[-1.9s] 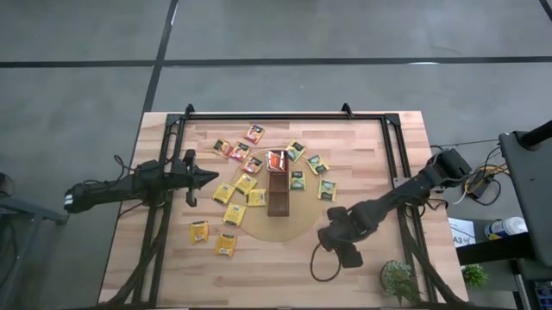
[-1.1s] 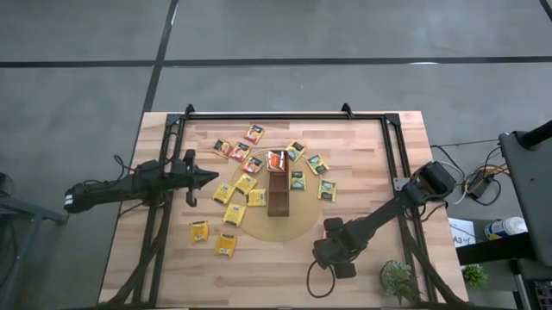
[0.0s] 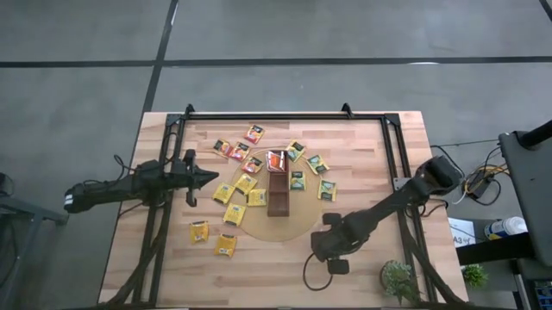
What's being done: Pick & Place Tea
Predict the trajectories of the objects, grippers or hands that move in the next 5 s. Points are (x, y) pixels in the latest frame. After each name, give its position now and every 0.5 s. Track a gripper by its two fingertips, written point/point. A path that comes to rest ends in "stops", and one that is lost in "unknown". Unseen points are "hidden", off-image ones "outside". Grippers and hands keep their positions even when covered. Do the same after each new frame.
red tea bag: hidden hidden (292, 201) (283, 171) (278, 161) stops
robot's right gripper: (327, 249)/(327, 249) (309, 239)/(309, 239) (280, 202)/(280, 202) (274, 158)/(274, 158) (268, 155)/(268, 155) (271, 154)/(271, 154) (275, 160)/(275, 160) (278, 162)/(281, 162) (275, 161)/(281, 159) (274, 163)/(277, 160) (275, 163)/(275, 163)

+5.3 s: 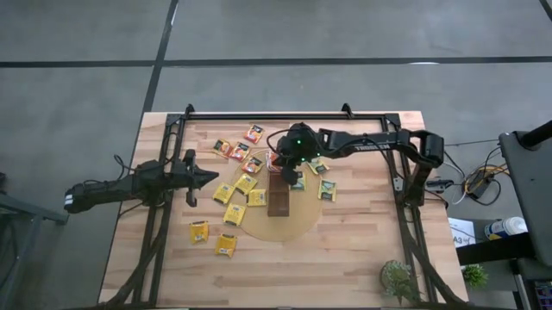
robot's right gripper: (273, 163)/(273, 163) (264, 158)/(264, 158) (262, 157)/(262, 157) (272, 157)/(272, 157) (279, 155)/(279, 155) (286, 162)/(286, 162) (299, 177)/(299, 177) (315, 184)/(315, 184) (330, 193)/(330, 193) (332, 207)/(331, 199) (326, 198)/(325, 188)

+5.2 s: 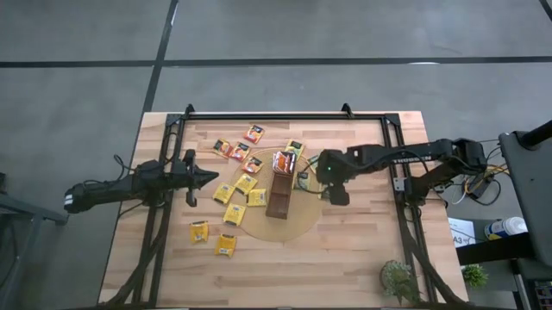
green tea bag: (317, 164) (317, 164) (317, 164) hidden hidden hidden hidden (314, 161) (310, 155) (301, 156) (287, 169)
robot's right gripper: (325, 189)/(323, 178) (328, 183)/(324, 173) (325, 177)/(321, 168) (321, 174)/(317, 165) (321, 174)/(317, 165) (321, 174)/(318, 165) (322, 175)/(319, 169) (320, 168)/(319, 168) (318, 159)/(318, 159) (296, 167)/(296, 167) (276, 173)/(276, 173)

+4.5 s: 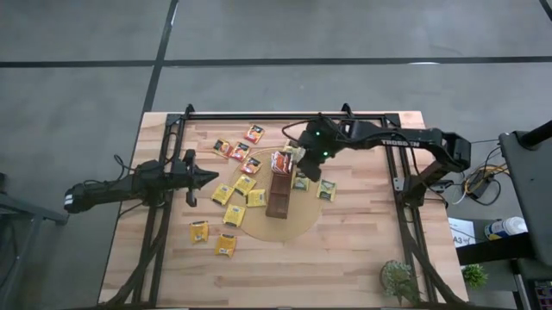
green tea bag: (301, 156) (287, 169) (283, 174) (282, 180) stops
robot's right gripper: (296, 167)/(296, 167) (276, 173)/(276, 173) (271, 168)/(271, 168) (277, 175)/(277, 175) (278, 177)/(278, 177) (276, 174)/(276, 174) (275, 172)/(275, 172) (271, 176)/(271, 176) (272, 178)/(272, 178) (270, 179)/(273, 180) (274, 182)/(277, 180)

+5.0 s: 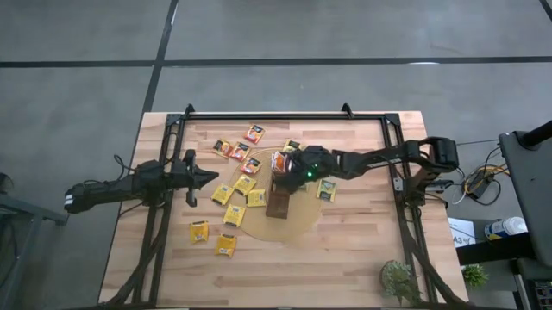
green tea bag: (300, 181) (300, 181) (300, 181) (300, 181) (300, 181) (300, 179) (301, 173) (302, 166) (289, 176) (280, 180) (280, 182)
robot's right gripper: (274, 182)/(277, 180) (298, 189)/(301, 184) (298, 170)/(300, 165) (309, 177)/(310, 169) (303, 177)/(304, 167) (303, 178)/(304, 170) (306, 173)/(306, 173) (305, 162)/(305, 162) (284, 170)/(284, 170) (270, 167)/(270, 167) (273, 173)/(273, 173)

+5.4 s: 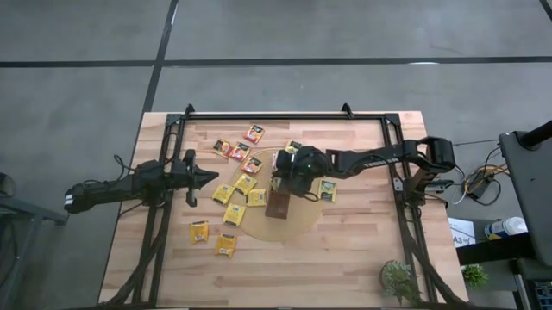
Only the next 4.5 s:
robot's right gripper: (274, 173)/(274, 173) (276, 172)/(276, 172) (275, 174)/(275, 174) (275, 173)/(275, 173) (276, 174)/(276, 174) (277, 176)/(275, 174) (278, 167)/(275, 162) (302, 169)/(302, 162) (323, 197)/(324, 191) (334, 204)/(334, 194)

